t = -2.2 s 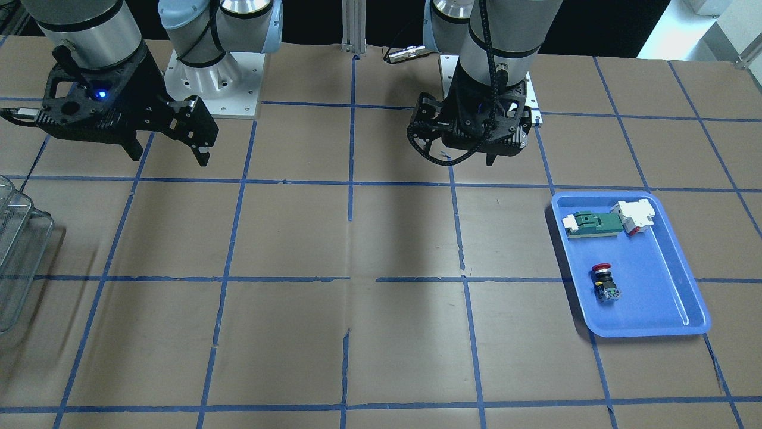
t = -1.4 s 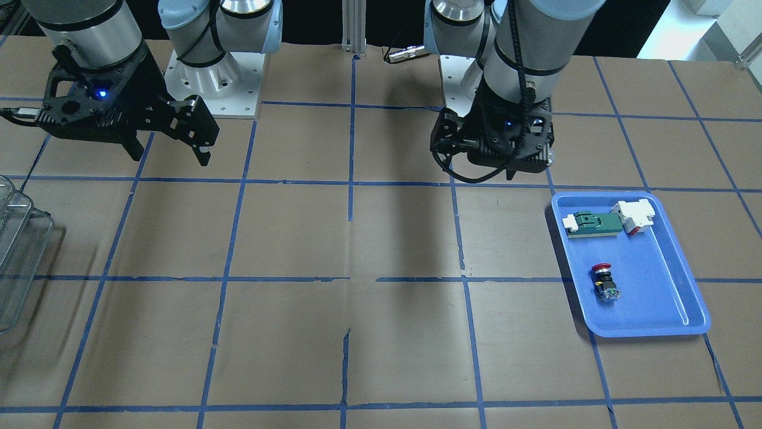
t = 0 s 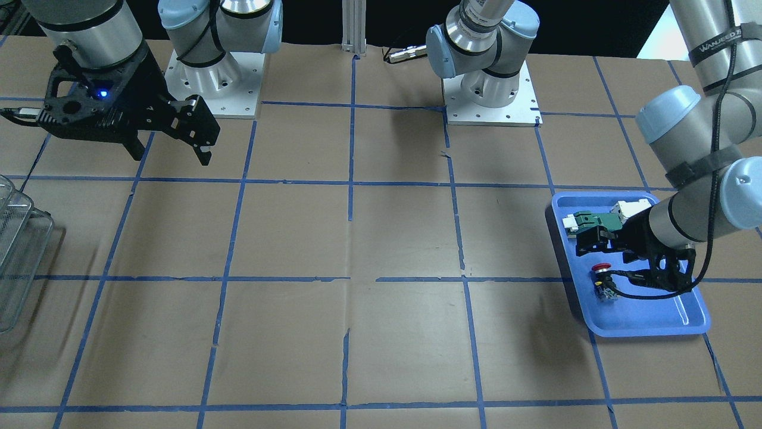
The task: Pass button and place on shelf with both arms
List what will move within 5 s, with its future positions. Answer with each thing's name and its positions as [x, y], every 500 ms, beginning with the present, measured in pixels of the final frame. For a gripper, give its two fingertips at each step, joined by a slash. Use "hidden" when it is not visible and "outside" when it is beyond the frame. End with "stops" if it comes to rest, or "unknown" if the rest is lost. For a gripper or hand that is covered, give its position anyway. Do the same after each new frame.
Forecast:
red-capped push button: [605, 282] [605, 282] [605, 282] [605, 282] [610, 287] [619, 294] [537, 281] [453, 266] [371, 246] [301, 202] [281, 173]
robot's left gripper: [621, 258]/[578, 252] [630, 279]/[589, 272] [626, 282]/[587, 275] [612, 276]/[579, 270] [608, 277]/[592, 273] [625, 291]/[608, 280] [595, 299]/[583, 284] [486, 286]/[482, 269] [384, 262]/[384, 244] [311, 215]/[314, 197] [275, 171]/[281, 155]
robot's right gripper: [205, 161]/[145, 157] [205, 161]/[145, 157] [205, 161]/[145, 157] [205, 162]/[144, 158] [205, 162]/[145, 158] [201, 162]/[140, 160] [186, 157]/[123, 172] [157, 138]/[103, 176] [152, 105]/[116, 156] [170, 111]/[155, 161] [192, 106]/[180, 155]

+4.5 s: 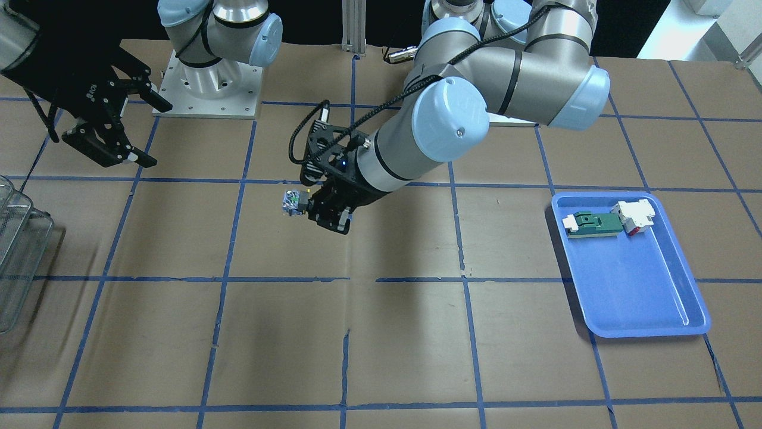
red-capped push button: [302, 204] [283, 175] [263, 147] [243, 119] [243, 117] [242, 106] [241, 94] [243, 89] [244, 85] [244, 80] [244, 75]
robot's left gripper: [314, 219]/[317, 201] [276, 173]/[282, 156] [257, 146]/[265, 130] [250, 137]/[258, 121] [251, 138]/[258, 122] [246, 129]/[254, 113] [249, 116]/[257, 101] [253, 107]/[260, 92] [252, 102]/[260, 87] stops
robot's right gripper: [168, 110]/[152, 161] [191, 107]/[179, 156] [205, 86]/[190, 134] [229, 67]/[213, 115] [230, 65]/[214, 111] [234, 70]/[220, 113] [239, 71]/[226, 114] [238, 82]/[228, 113] [241, 78]/[232, 107] [244, 78]/[238, 99] [244, 73]/[239, 92]

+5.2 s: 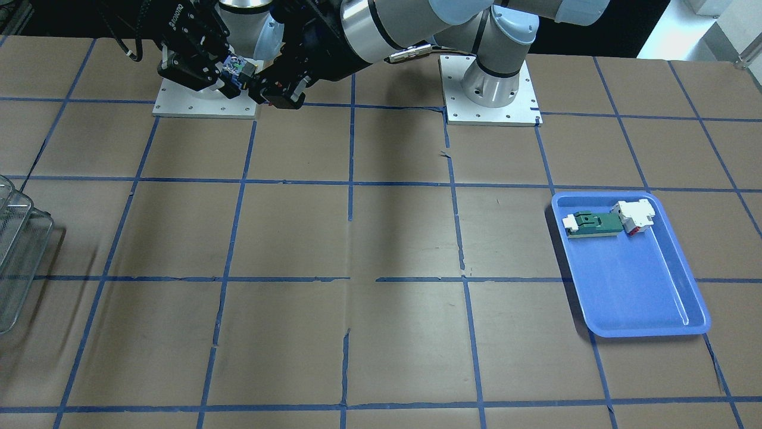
red-capped push button: [244, 75] [244, 70] [230, 76] [221, 80] hidden hidden hidden hidden hidden hidden hidden
robot's left gripper: [252, 99]/[259, 82] [253, 105]/[264, 67] [273, 106]/[279, 56] [360, 135]/[339, 85] [480, 156]/[428, 122] [508, 155]/[448, 133] [521, 148]/[461, 138] [518, 131]/[459, 126] stops
robot's right gripper: [244, 73]/[239, 92] [245, 70]/[239, 90] [236, 70]/[229, 89] [163, 90]/[150, 109] [13, 155]/outside outside outside outside outside [36, 151]/outside [137, 133]/[68, 143]

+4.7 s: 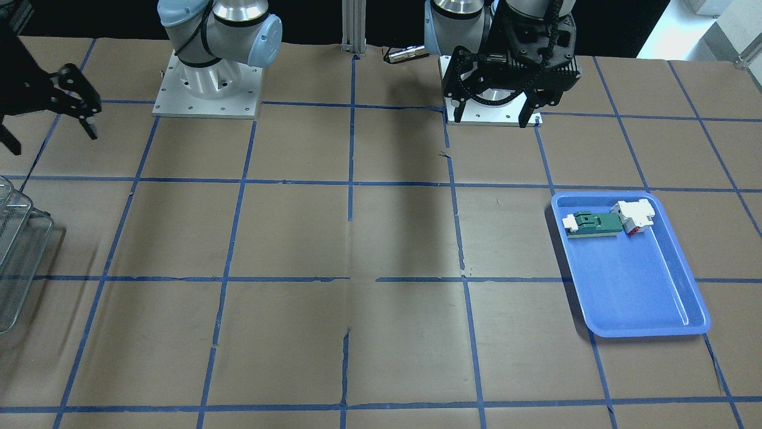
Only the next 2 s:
robot's right gripper: [91, 137]/[21, 152] [167, 131]/[99, 136] [206, 130]/[145, 130] [203, 138]/[143, 134] [198, 142]/[137, 137]

